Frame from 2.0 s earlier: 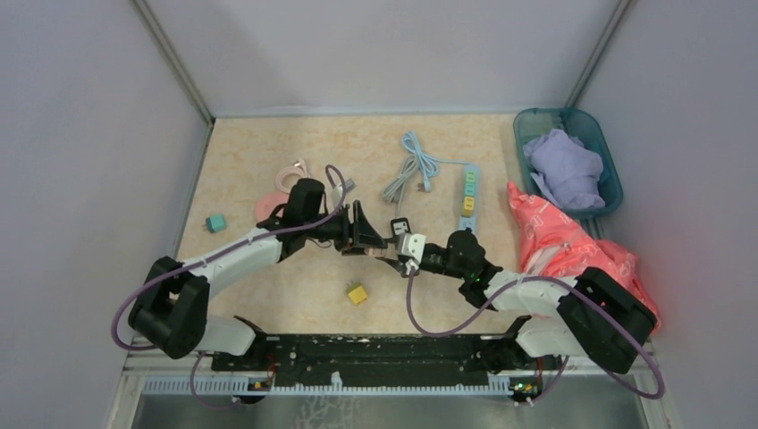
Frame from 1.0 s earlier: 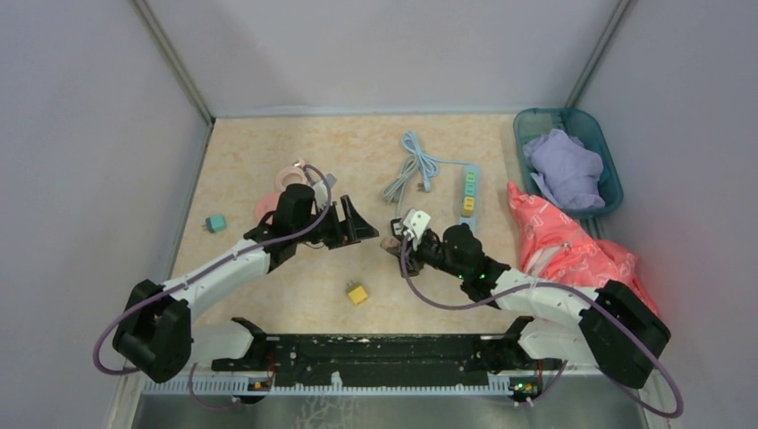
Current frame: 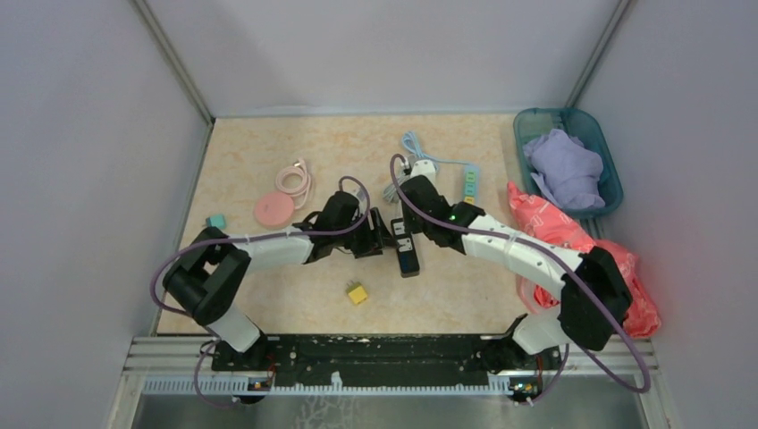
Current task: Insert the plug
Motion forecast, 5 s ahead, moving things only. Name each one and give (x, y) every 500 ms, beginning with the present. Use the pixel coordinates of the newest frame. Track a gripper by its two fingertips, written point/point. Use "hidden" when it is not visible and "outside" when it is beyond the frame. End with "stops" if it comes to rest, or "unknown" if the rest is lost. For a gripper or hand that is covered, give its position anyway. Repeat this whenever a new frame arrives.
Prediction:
black power strip: (405, 248) (405, 248) (405, 248) (405, 247) (405, 246) (404, 245) (404, 246) (403, 244) (401, 243) (398, 241) (392, 239)
robot's right gripper: (407, 217)/(415, 216) (404, 221)/(411, 220) (402, 215)/(409, 214) (403, 218)/(410, 218) (400, 216)/(408, 215) (401, 217)/(409, 215) (402, 219)/(409, 218) (401, 217)/(408, 216) (397, 218)/(403, 216) (397, 217)/(403, 215) (387, 216)/(393, 213)

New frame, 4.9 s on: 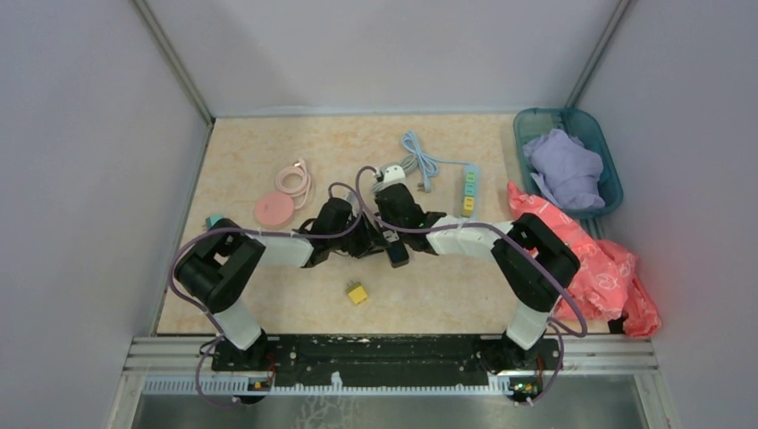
black power strip: (392, 239) (390, 239) (390, 239) (390, 239) (391, 241) (393, 243) (394, 243) (401, 239) (429, 219) stops
robot's left gripper: (383, 249)/(389, 245) (379, 249)/(385, 245) (378, 249)/(384, 245) (375, 250)/(383, 245) (354, 256)/(368, 247) (327, 250)/(347, 239) (303, 250)/(327, 235) (289, 254)/(314, 237) (279, 240)/(304, 222) (272, 210)/(299, 196) (289, 202)/(313, 198)
robot's right gripper: (386, 216)/(393, 214) (386, 215)/(393, 213) (386, 218)/(393, 216) (385, 217)/(392, 215) (385, 217)/(392, 215) (383, 227)/(406, 217) (387, 250)/(409, 240) (394, 249)/(411, 243) (424, 226)/(443, 224) (422, 218)/(446, 214) (427, 222)/(451, 218)

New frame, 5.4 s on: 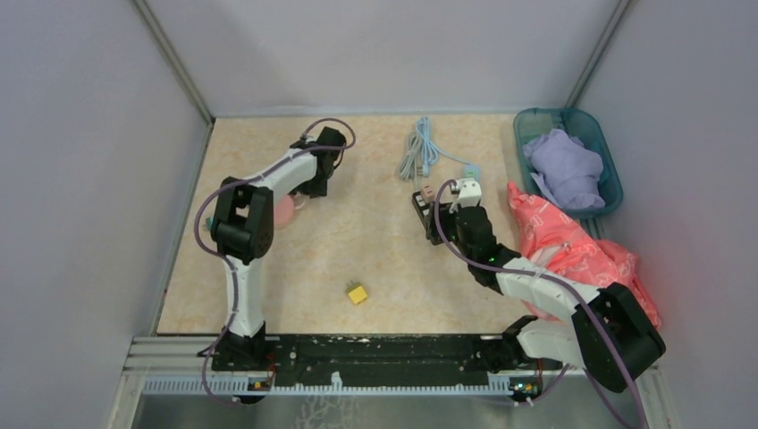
round pink power socket: (275, 210) (279, 212) (326, 211) (353, 221) (336, 243) (331, 250) (331, 251) (358, 245) (379, 238) (385, 236) (385, 236)
robot's left gripper: (290, 195)/(308, 196) (302, 198)/(303, 198) (338, 171)/(339, 170) (362, 187)/(362, 187) (322, 209)/(323, 207) (302, 236)/(314, 222) (305, 253)/(323, 240) (333, 247)/(346, 242) (363, 241)/(380, 236) (348, 254)/(371, 253) (340, 279)/(367, 286)
robot's right gripper: (426, 216)/(450, 213) (425, 216)/(448, 212) (419, 219)/(441, 214) (417, 221)/(440, 214) (414, 224)/(436, 216) (412, 227)/(434, 219) (404, 230)/(425, 220) (393, 237)/(414, 224) (390, 253)/(410, 239) (399, 249)/(422, 235) (405, 246)/(434, 232)

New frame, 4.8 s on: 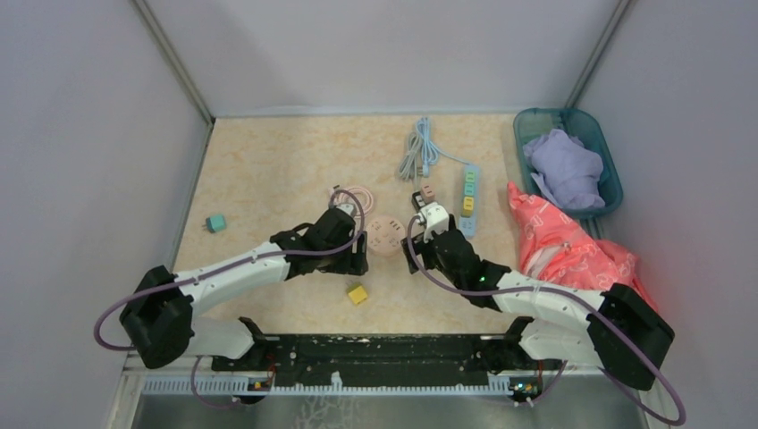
yellow plug adapter: (358, 294) hidden hidden (359, 273) (361, 264) (365, 254) (369, 250) (370, 249) hidden hidden hidden
robot's left gripper: (342, 264)/(366, 267) (341, 289)/(367, 299) (343, 287)/(365, 295) (348, 274)/(366, 277) (352, 259)/(366, 256) (359, 254)/(370, 249) (365, 248)/(374, 242) (367, 249)/(376, 242) (355, 242)/(370, 231) (345, 237)/(360, 226) (350, 245)/(365, 233)
robot's right gripper: (404, 249)/(432, 233) (406, 244)/(435, 230) (409, 243)/(438, 230) (407, 242)/(439, 229) (396, 249)/(424, 231) (373, 249)/(396, 224) (368, 253)/(384, 230) (370, 251)/(377, 239) (371, 244)/(378, 232) (378, 229)/(386, 219) (379, 225)/(388, 215)

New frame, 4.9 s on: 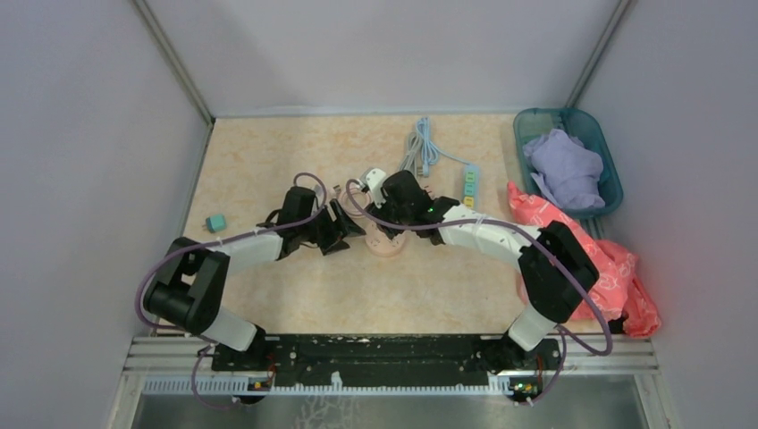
round pink power socket: (385, 236) (385, 236) (385, 236) (385, 236) (385, 236) (384, 235) (382, 235) (379, 236) (374, 236) stops
robot's right gripper: (380, 225)/(389, 215) (378, 228)/(387, 219) (375, 226)/(384, 217) (375, 226)/(384, 217) (375, 228)/(384, 219) (372, 225)/(381, 216) (372, 227)/(381, 218) (370, 229)/(379, 219) (361, 230)/(371, 222) stops

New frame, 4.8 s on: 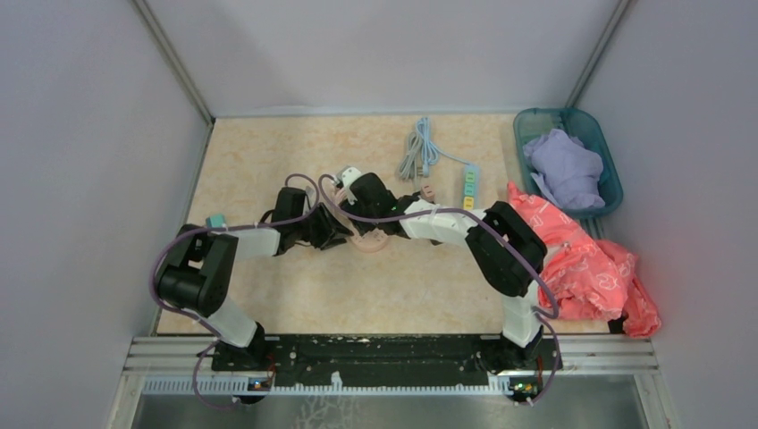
teal plug adapter: (216, 223) (216, 223) (216, 223) hidden hidden (216, 223) (217, 222) (230, 221) (268, 229) (305, 237) (322, 235)
robot's left gripper: (345, 239)/(352, 233) (342, 242)/(352, 233) (321, 242)/(340, 228) (279, 226)/(303, 207) (222, 227)/(246, 204) (203, 232)/(221, 206) (204, 231)/(218, 208) (217, 223)/(225, 210) (262, 217)/(271, 206) (300, 238)/(307, 227) (317, 231)/(323, 220)
robot's right gripper: (358, 228)/(367, 220) (359, 228)/(369, 220) (363, 242)/(382, 225) (372, 238)/(397, 217) (385, 237)/(414, 218) (389, 227)/(420, 211) (390, 231)/(420, 215) (391, 232)/(421, 216) (389, 235)/(418, 217) (377, 236)/(405, 214) (357, 247)/(379, 218)

